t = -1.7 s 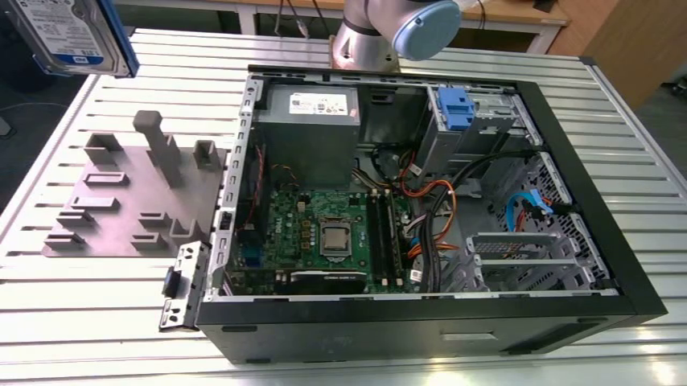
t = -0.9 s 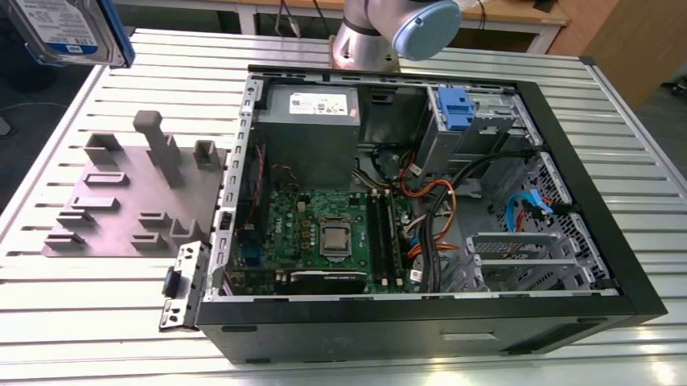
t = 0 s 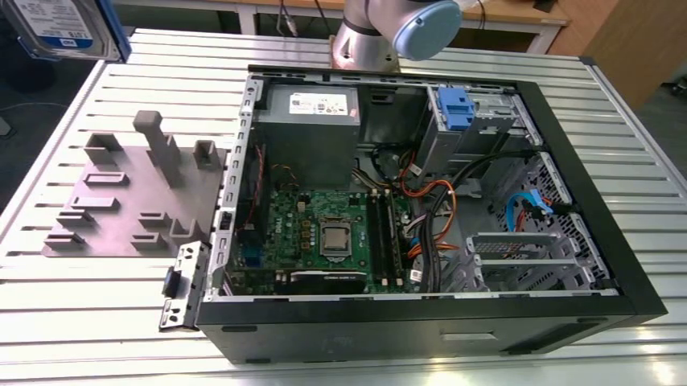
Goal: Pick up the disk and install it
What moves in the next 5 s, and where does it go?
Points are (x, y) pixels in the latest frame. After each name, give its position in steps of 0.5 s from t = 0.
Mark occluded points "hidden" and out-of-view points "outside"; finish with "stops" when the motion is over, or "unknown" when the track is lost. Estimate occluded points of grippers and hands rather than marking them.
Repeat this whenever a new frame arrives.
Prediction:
hard disk in blue caddy: (57, 5) (56, 7) (56, 8) (59, 8) (62, 9) (65, 9) (68, 10) (74, 10) (79, 10) (85, 11) (91, 11)

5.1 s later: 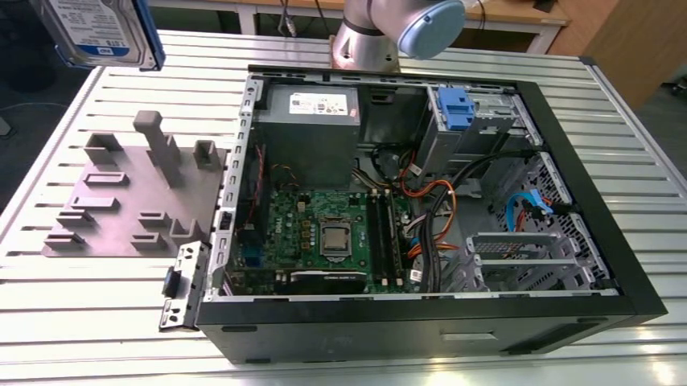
hard disk in blue caddy: (92, 11) (94, 11) (96, 11) (98, 11) (104, 11) (109, 12) (112, 13) (113, 16) (113, 18) (114, 20) (122, 21)

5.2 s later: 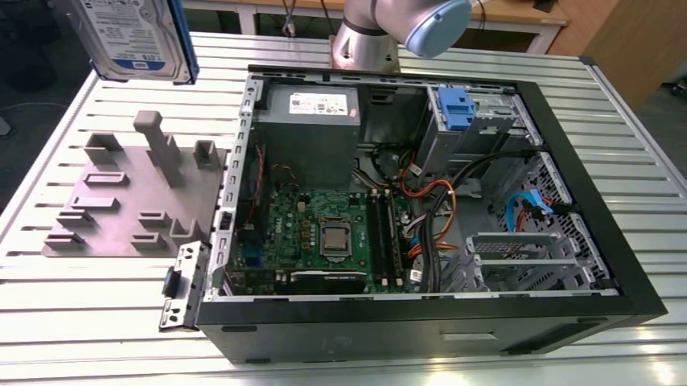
hard disk in blue caddy: (126, 21) (133, 22) (137, 23) (137, 23) (137, 23) (137, 23) (141, 23) (144, 23) stops

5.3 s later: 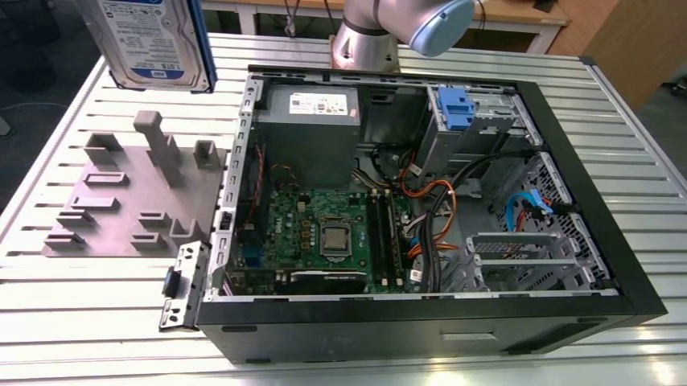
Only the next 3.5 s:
hard disk in blue caddy: (145, 29) (151, 29) (158, 29) (165, 29) (171, 29) (175, 29) (182, 29) (188, 29)

